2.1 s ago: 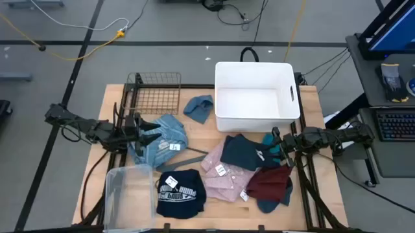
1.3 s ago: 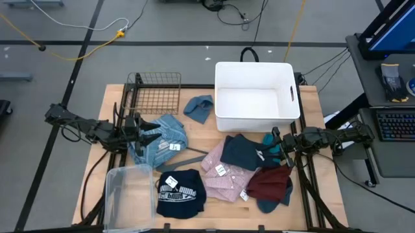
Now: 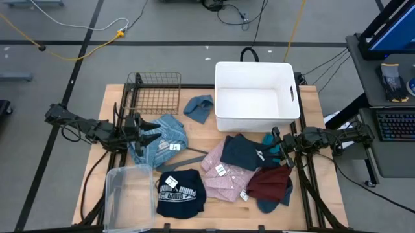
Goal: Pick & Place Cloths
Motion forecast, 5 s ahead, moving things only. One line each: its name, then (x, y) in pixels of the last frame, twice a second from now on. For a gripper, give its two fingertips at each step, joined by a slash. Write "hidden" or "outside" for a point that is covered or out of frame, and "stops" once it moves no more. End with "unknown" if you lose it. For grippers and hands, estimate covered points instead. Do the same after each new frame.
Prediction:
robot's right gripper: (264, 156)/(262, 151) (264, 156)/(262, 151) (264, 156)/(262, 151) (263, 152)/(261, 147) (262, 150)/(261, 145) (262, 150)/(261, 145) (263, 149)/(261, 145) (262, 150)/(261, 145) (264, 155)/(262, 150) (252, 160)/(250, 154) (240, 160)/(239, 154)

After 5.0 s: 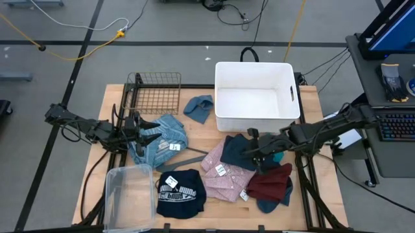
dark navy cloth: (247, 153) (247, 153) (247, 153) (247, 153) (247, 153) (247, 153) (247, 153) (247, 153) (247, 153) (247, 153) (238, 154)
robot's right gripper: (240, 160)/(239, 154) (240, 164)/(238, 158) (240, 164)/(238, 158) (240, 164)/(238, 158) (238, 164)/(237, 158) (239, 163)/(238, 156) (245, 169)/(243, 158) (244, 170)/(242, 158) (244, 170)/(242, 159) (244, 166)/(243, 162) (240, 164)/(240, 164)

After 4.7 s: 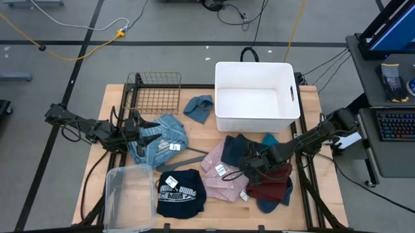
dark navy cloth: (247, 153) (232, 154) (223, 156) (220, 157) (217, 159) (206, 146) (204, 141) (205, 139) (207, 140) (210, 142) (211, 143)
robot's left gripper: (161, 125)/(162, 135) (161, 124)/(162, 134) (155, 116)/(155, 125) (160, 119)/(159, 126) (169, 119)/(168, 128) (182, 123)/(184, 135) (195, 126)/(197, 139) (206, 127)/(206, 139) (209, 130)/(208, 141) (209, 128)/(207, 139) (209, 136)/(208, 139)
robot's right gripper: (243, 165)/(243, 164) (237, 161)/(237, 161) (237, 156)/(237, 155) (245, 160)/(245, 160) (230, 156)/(230, 156) (214, 147)/(214, 146) (211, 139)/(211, 139) stops

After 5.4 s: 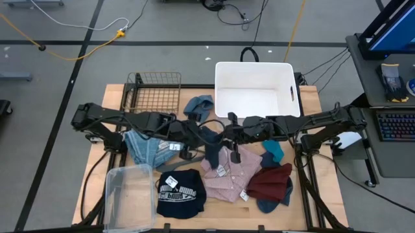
dark navy cloth: (210, 144) (188, 123) (154, 81) (147, 73) (151, 82) (151, 88) (153, 86) (159, 86) (156, 90) (154, 93) (153, 95)
robot's left gripper: (204, 136)/(203, 137) (183, 115)/(183, 115) (148, 72)/(149, 72) (135, 61)/(136, 61) (144, 73)/(145, 74) (144, 84)/(144, 84) (153, 81)/(154, 81) (151, 88)/(152, 88) (145, 92)/(146, 93) (145, 92)/(148, 93) (138, 93)/(148, 96)
robot's right gripper: (213, 143)/(213, 140) (219, 150)/(220, 141) stops

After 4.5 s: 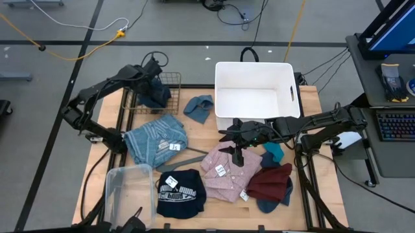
robot's left gripper: (145, 92)/(148, 93) (138, 93)/(148, 96) (151, 94)/(159, 98) (167, 99)/(171, 104) (190, 125)/(191, 127) (192, 159)/(192, 159) (196, 160)/(195, 160) stops
robot's right gripper: (219, 150)/(219, 142) (219, 150)/(219, 142) (219, 150)/(219, 142) (229, 154)/(229, 146) (242, 173)/(240, 164) (254, 176)/(253, 167) (265, 192)/(264, 183) (267, 202)/(266, 193) (266, 201)/(265, 192) (257, 193)/(258, 185) (256, 191)/(257, 185)

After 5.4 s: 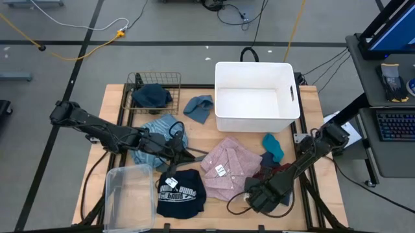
maroon cloth: (269, 183) (262, 178) (239, 174) (229, 160) (218, 151) (216, 147) (216, 142) (216, 139) (215, 139) (217, 133) (221, 133)
robot's left gripper: (196, 158)/(195, 161) (199, 156)/(198, 158) (201, 145)/(201, 147) (198, 141)/(198, 144) (199, 143)/(199, 145) (199, 138)/(199, 141) (199, 141)/(199, 145) (200, 133)/(200, 143) (208, 129)/(208, 142) (218, 130)/(217, 144) (227, 126)/(227, 139)
robot's right gripper: (259, 189)/(259, 188) (255, 178)/(255, 178) (251, 165)/(251, 165) (231, 148)/(231, 148) (218, 137)/(218, 137) (211, 137)/(211, 137) (219, 129)/(219, 129) (218, 123)/(218, 123) (215, 123)/(215, 123) stops

